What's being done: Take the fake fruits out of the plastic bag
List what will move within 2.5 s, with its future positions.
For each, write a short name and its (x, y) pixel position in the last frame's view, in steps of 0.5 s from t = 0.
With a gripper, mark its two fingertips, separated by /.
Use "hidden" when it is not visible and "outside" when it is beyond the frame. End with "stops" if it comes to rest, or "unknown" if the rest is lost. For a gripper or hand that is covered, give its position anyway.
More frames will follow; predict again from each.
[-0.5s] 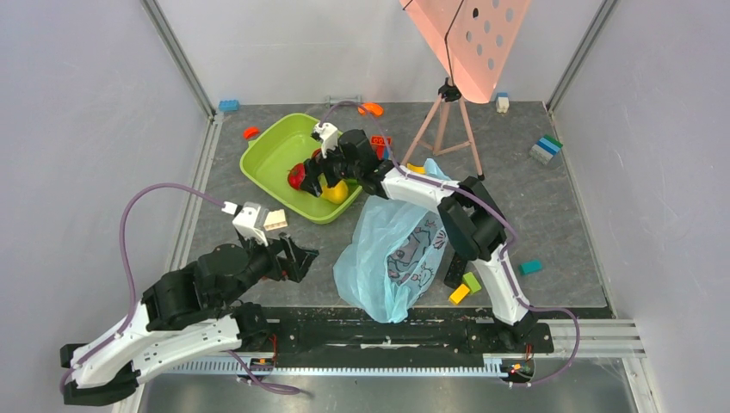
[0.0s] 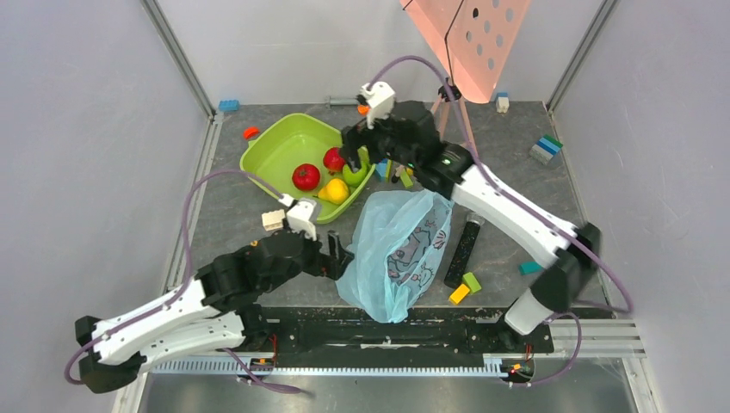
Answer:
light blue plastic bag: (395, 249) (395, 249) (404, 239) (400, 198) (399, 225) (400, 233)
robot's left gripper: (323, 244)/(353, 254) (360, 242)/(387, 256) (380, 236)/(380, 236) (366, 196)/(366, 196) (364, 216)/(391, 239) (313, 236)/(345, 247)
robot's right gripper: (340, 151)/(369, 130) (418, 174)/(454, 157) (458, 205)/(495, 190) (478, 206)/(518, 196) (478, 208)/(517, 199) (467, 219)/(505, 209)

